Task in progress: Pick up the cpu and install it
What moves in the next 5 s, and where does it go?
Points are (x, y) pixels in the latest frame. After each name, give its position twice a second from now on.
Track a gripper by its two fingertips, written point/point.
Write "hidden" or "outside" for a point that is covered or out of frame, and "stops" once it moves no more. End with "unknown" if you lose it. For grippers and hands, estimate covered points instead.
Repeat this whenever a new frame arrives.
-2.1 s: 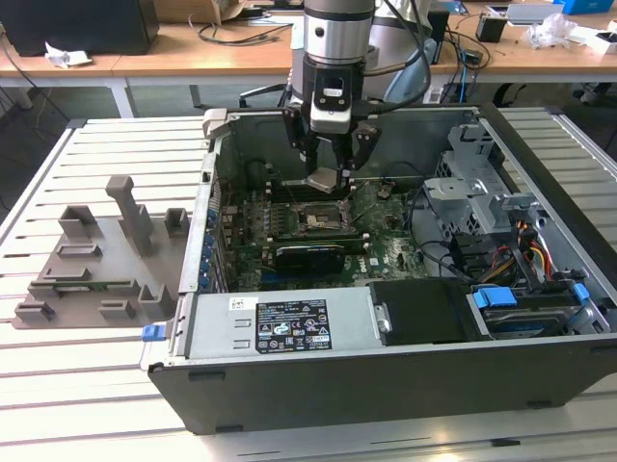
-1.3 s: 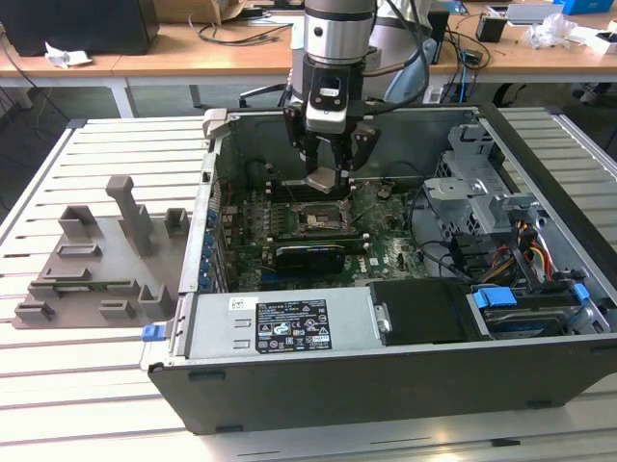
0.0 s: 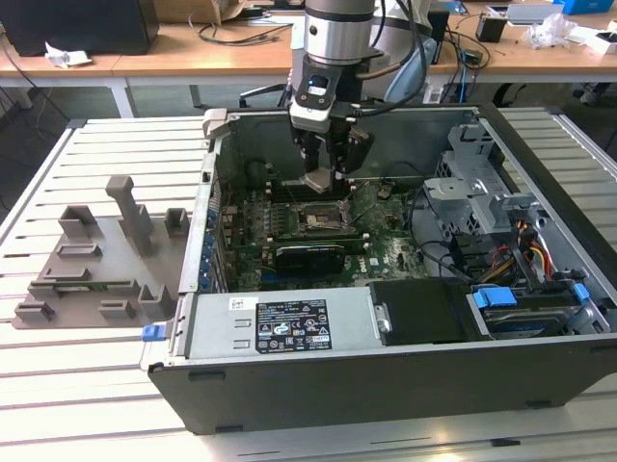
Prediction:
gripper: (333, 195)/(313, 181) (331, 196)/(313, 180) (330, 196)/(314, 180) (328, 196)/(314, 179) (326, 196)/(314, 179) (325, 196)/(314, 178) (324, 196)/(314, 178) stops

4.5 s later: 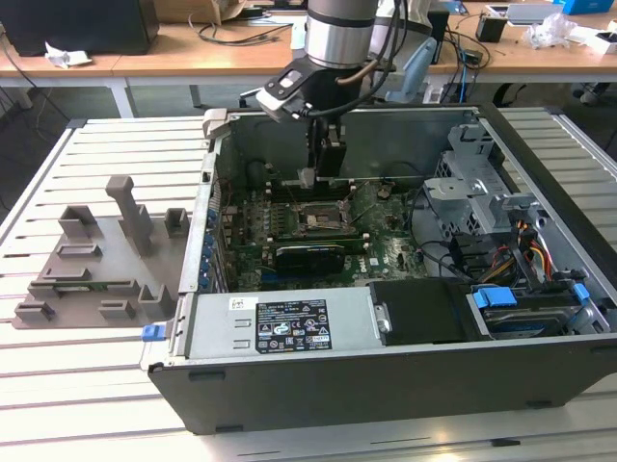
silver square CPU: (314, 178) (316, 178) (317, 179) (318, 182) (319, 184) (319, 186) (319, 188) (319, 190) stops
gripper: (319, 196)/(316, 178) (319, 196)/(316, 177) (325, 196)/(322, 178) (325, 197)/(322, 179) (325, 202)/(322, 183) (325, 204)/(322, 186) (325, 206)/(322, 187) (325, 208)/(322, 189) (325, 209)/(322, 191) stops

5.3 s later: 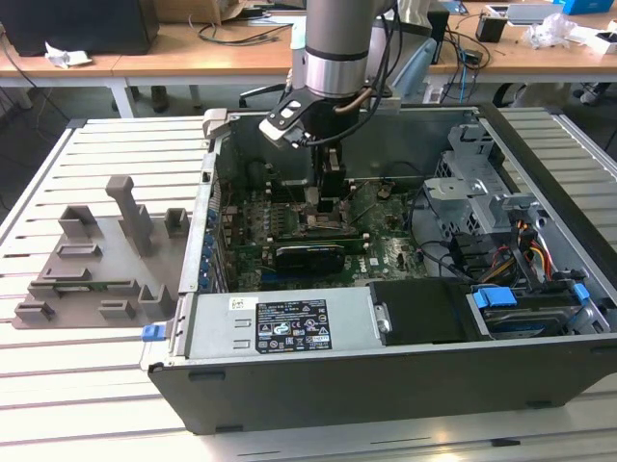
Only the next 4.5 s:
silver square CPU: (319, 195) (319, 197) (319, 198) (319, 200) (319, 202) (319, 205) (319, 208) (320, 211) stops
gripper: (325, 213)/(321, 195) (325, 215)/(321, 196) (325, 216)/(321, 198) (324, 217)/(321, 199) (324, 219)/(321, 201) (325, 224)/(322, 206) (325, 228)/(322, 209) stops

